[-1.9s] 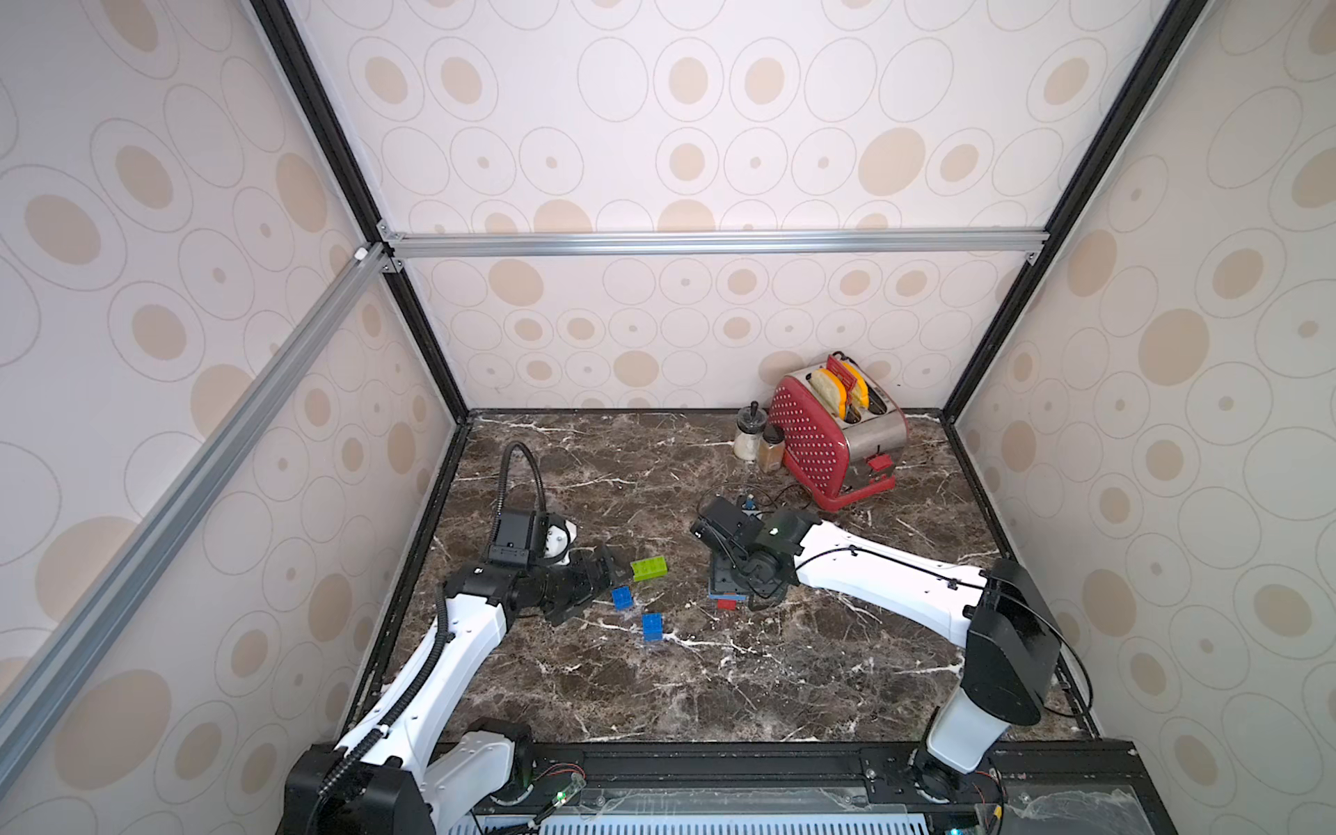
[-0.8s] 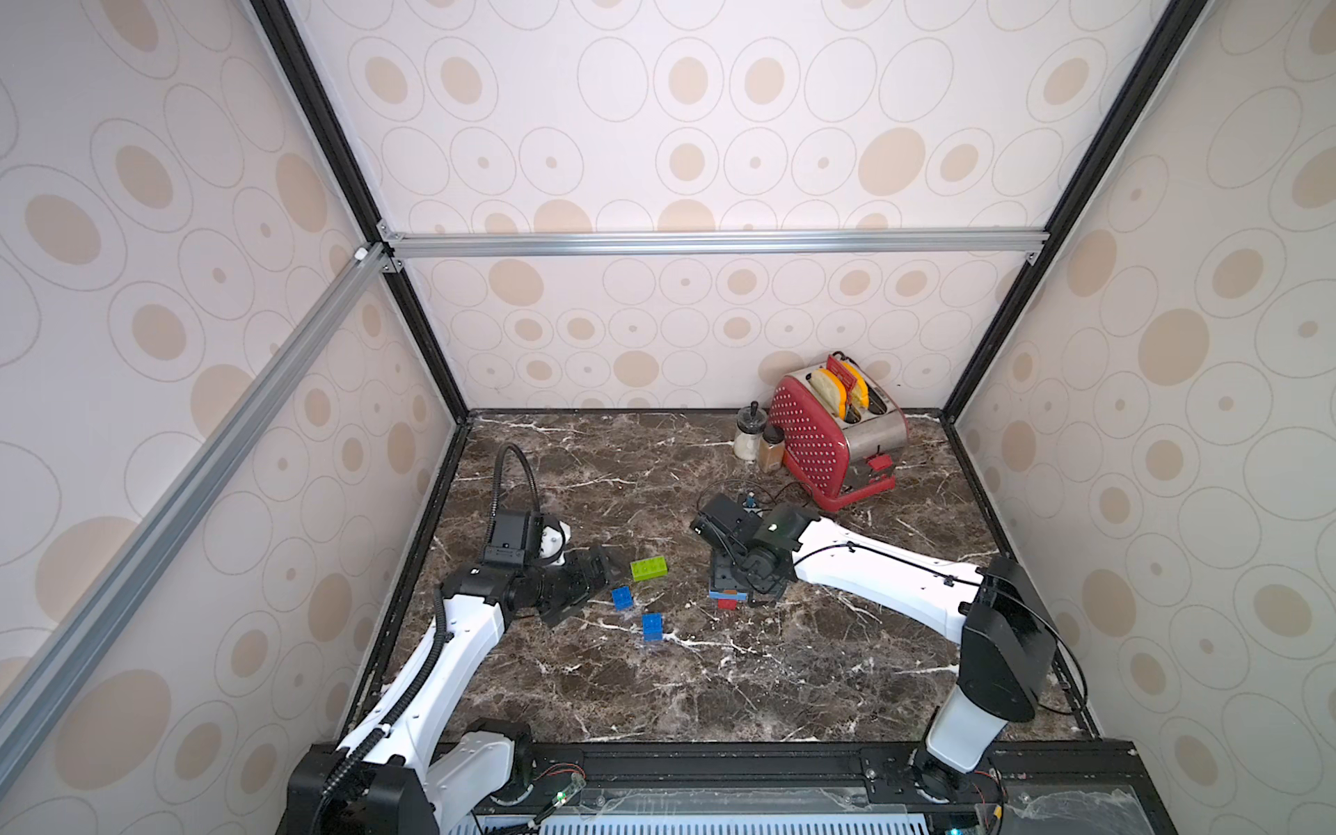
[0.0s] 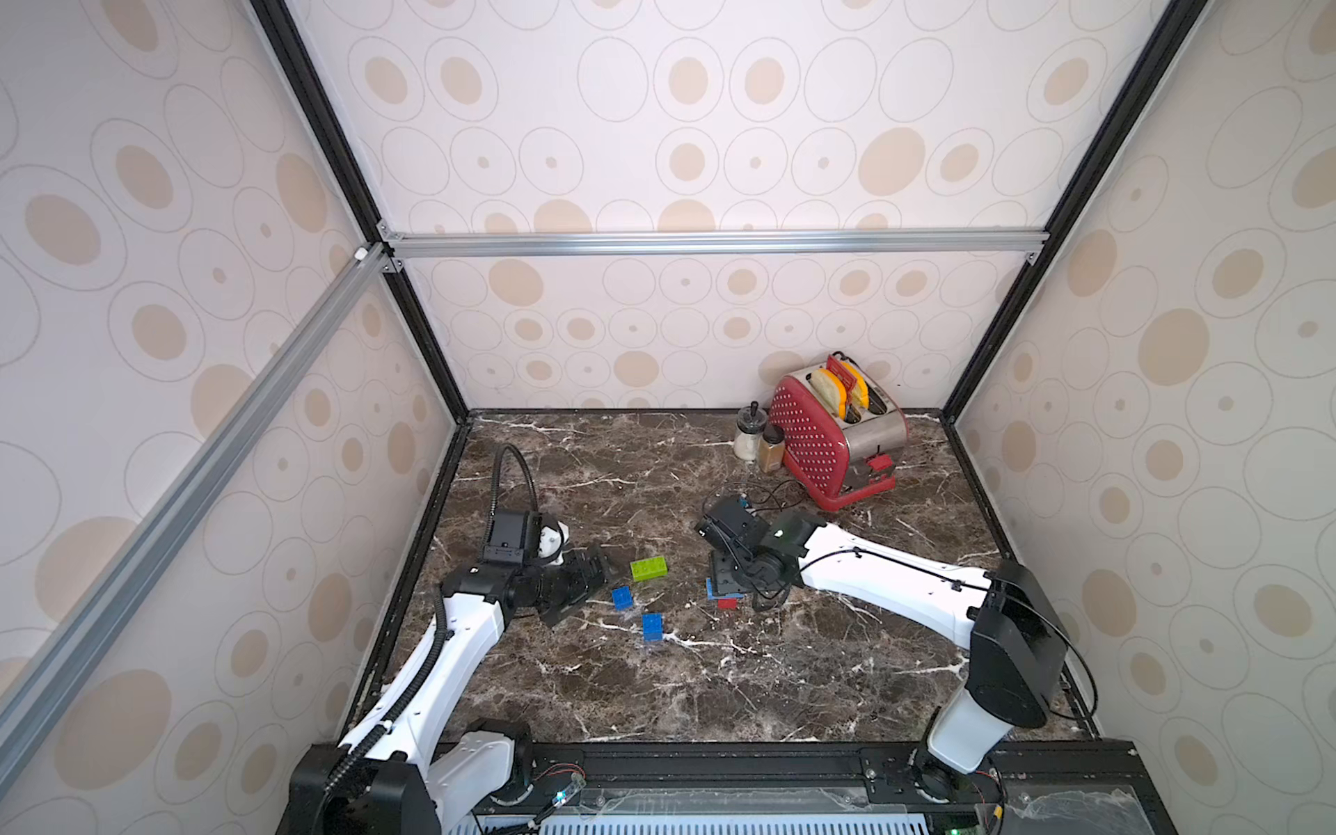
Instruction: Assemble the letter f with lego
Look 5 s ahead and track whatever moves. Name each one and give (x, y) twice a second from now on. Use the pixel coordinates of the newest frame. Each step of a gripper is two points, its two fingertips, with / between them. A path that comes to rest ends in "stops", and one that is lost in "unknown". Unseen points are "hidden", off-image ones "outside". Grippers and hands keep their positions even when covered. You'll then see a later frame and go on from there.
stacked red, blue, brown and green lego bricks: (724, 582) (722, 582) (725, 581) (728, 582) (729, 583) (731, 585) (732, 587) (733, 589) (737, 590) (757, 597) (771, 597)
robot's right gripper: (719, 579)/(755, 577) (716, 579)/(752, 577) (719, 577)/(755, 575) (723, 577)/(759, 577) (725, 576)/(762, 579) (725, 579)/(762, 582) (726, 581)/(763, 584) (726, 581)/(763, 583) (730, 583)/(767, 582) (751, 591)/(788, 586) (762, 589)/(800, 584)

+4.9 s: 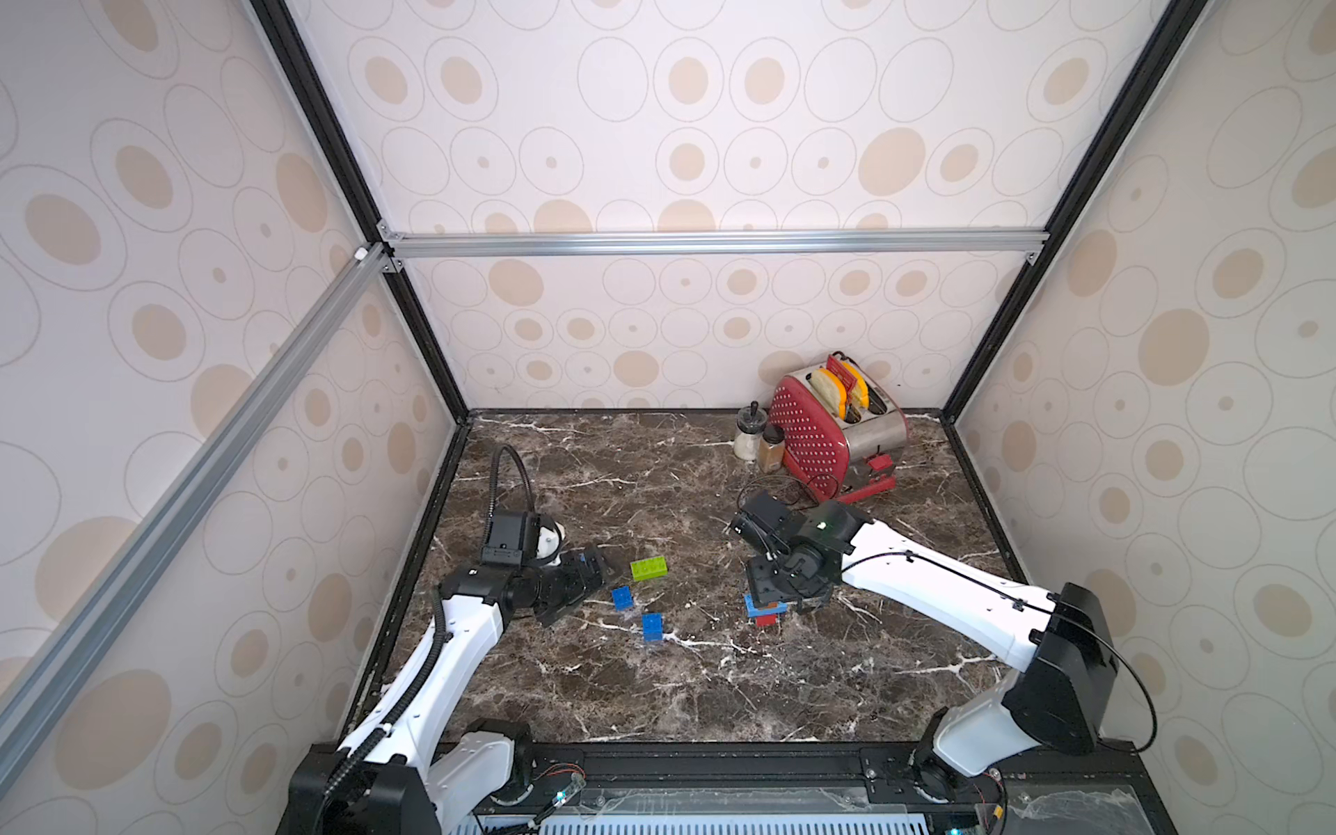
robot's left gripper: (582, 600)/(621, 572) (631, 592)/(672, 586) (693, 601)/(727, 627) (717, 593)/(747, 629) (739, 588)/(766, 623) (743, 591)/(765, 621) (746, 593)/(764, 618) (746, 596)/(760, 614) (747, 596)/(759, 612) (743, 592)/(755, 606) (735, 586)/(748, 599)
robot's right gripper: (760, 590)/(797, 585) (776, 586)/(812, 581) (777, 580)/(813, 574) (770, 582)/(805, 575) (767, 580)/(801, 574) (765, 580)/(798, 573) (765, 581)/(798, 573) (765, 580)/(799, 573) (764, 580)/(799, 573) (761, 579)/(800, 570) (781, 544)/(828, 540)

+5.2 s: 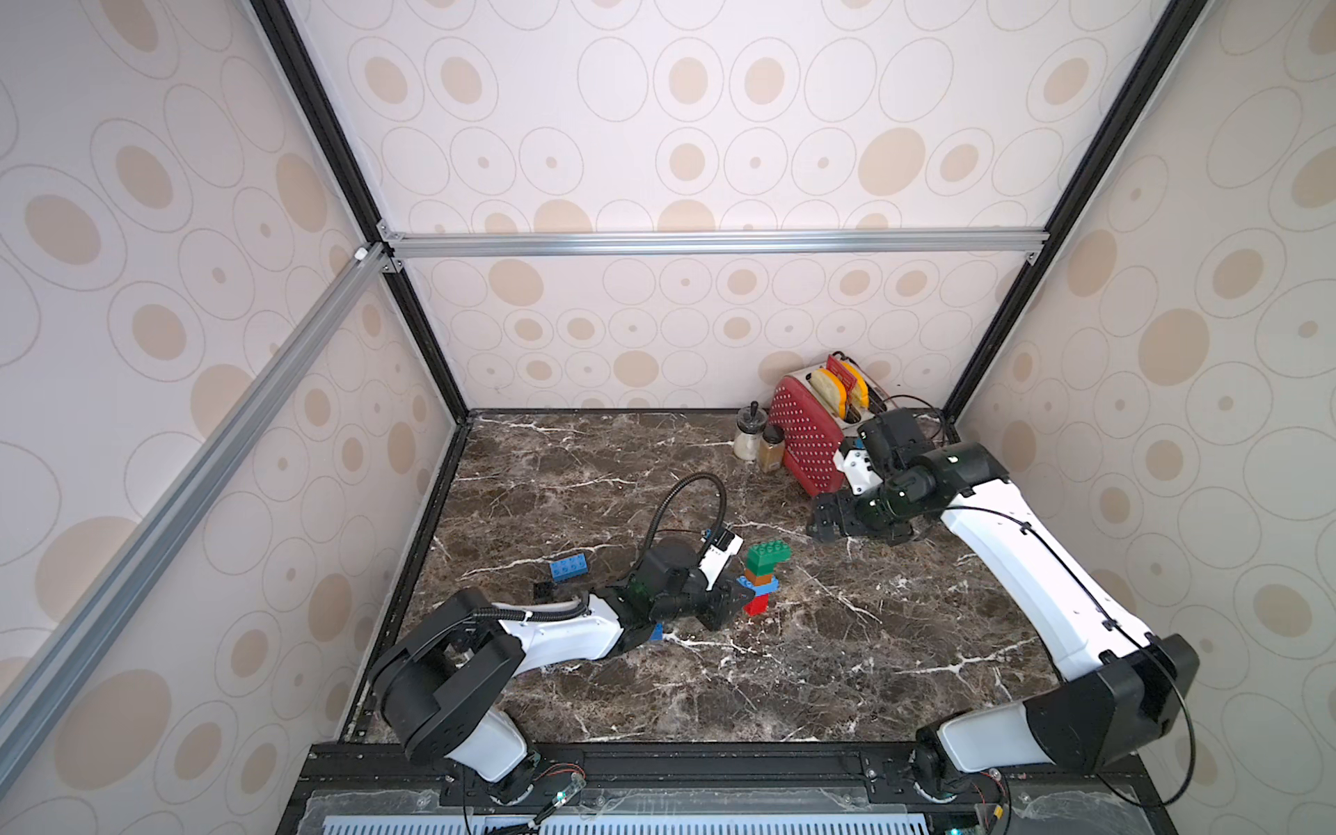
stacked red, blue, brown and green lego bricks: (762, 576) (776, 589) (790, 603) stops
robot's left gripper: (739, 583)/(753, 595) (767, 595)/(781, 596) (771, 589)/(783, 585) (759, 583)/(774, 578) (751, 580)/(774, 574) (714, 537)/(749, 536) (713, 560)/(752, 555) (735, 560)/(770, 553) (739, 584)/(772, 576) (743, 595)/(775, 586) (745, 601)/(778, 593)
robot's right gripper: (809, 531)/(862, 532) (817, 536)/(869, 539) (816, 534)/(867, 537) (811, 540)/(862, 544) (809, 546)/(858, 550) (801, 570)/(848, 576) (795, 624)/(839, 632) (782, 623)/(825, 633) (778, 607)/(820, 620) (775, 582)/(813, 600) (775, 553)/(812, 573)

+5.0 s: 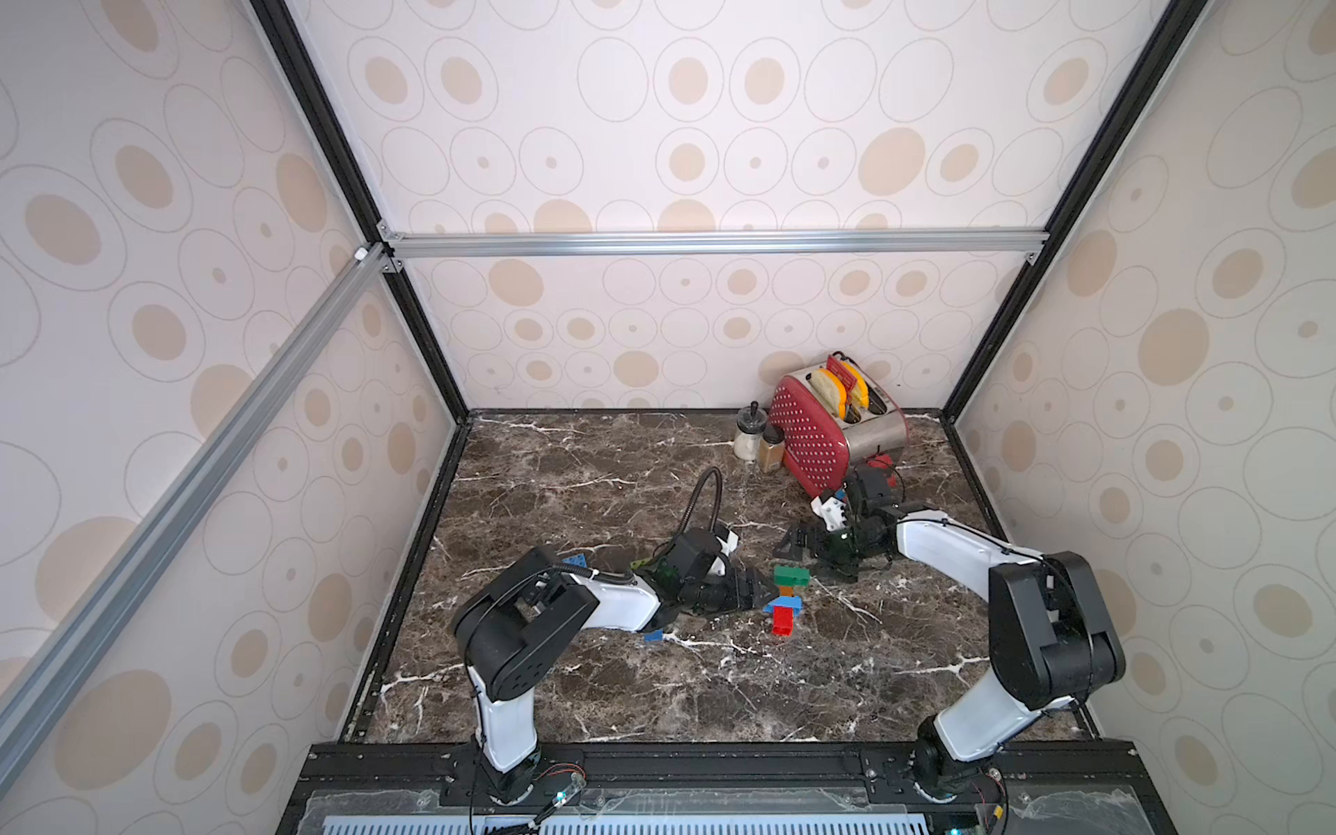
robot's left gripper: (745, 601)/(778, 593) (602, 563)/(652, 552) (524, 597)/(580, 574) (499, 596)/(553, 565) (496, 597)/(550, 566) (497, 598)/(551, 567) (530, 593)/(577, 571) (612, 611)/(652, 612) (634, 617)/(667, 620) (644, 620)/(667, 621) (652, 612)/(670, 612)
robot's right gripper: (775, 553)/(812, 573) (738, 553)/(783, 548) (650, 548)/(693, 535) (618, 562)/(663, 548) (628, 573)/(671, 562) (634, 576)/(666, 567) (658, 569)/(688, 560) (747, 537)/(780, 529) (766, 548)/(799, 539) stops

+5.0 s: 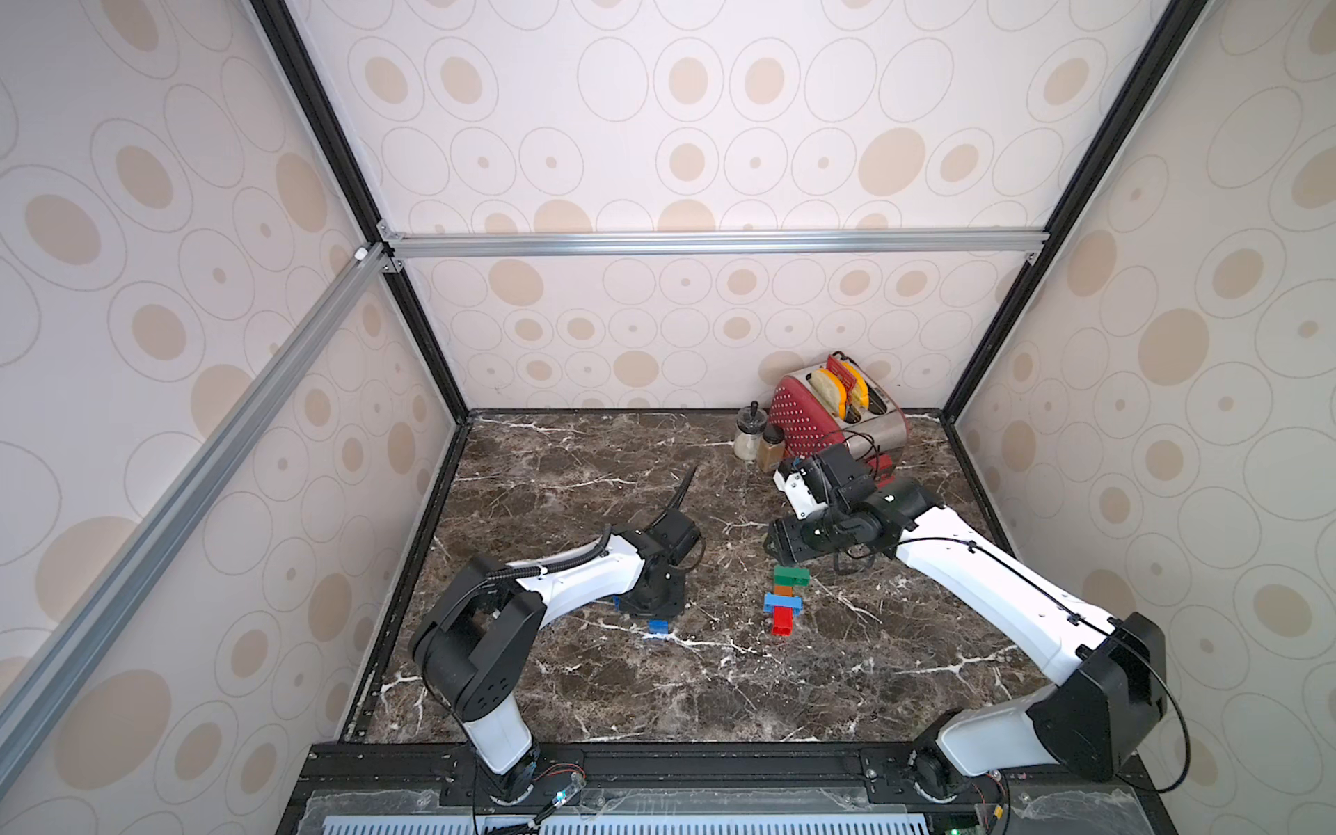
small blue square lego brick: (658, 620) (683, 591) stops
robot's left gripper: (652, 612)/(670, 612) (674, 583)/(692, 581) (668, 585)/(699, 579) (593, 563)/(638, 550) (508, 571)/(557, 553) (506, 579)/(555, 559) (509, 580)/(564, 558) stops
robot's right gripper: (769, 547)/(801, 539) (771, 547)/(803, 540) (769, 549)/(800, 542) (742, 547)/(773, 539) (679, 580)/(710, 571) (667, 581)/(699, 574) (663, 585)/(694, 576) (666, 592)/(697, 582) stops

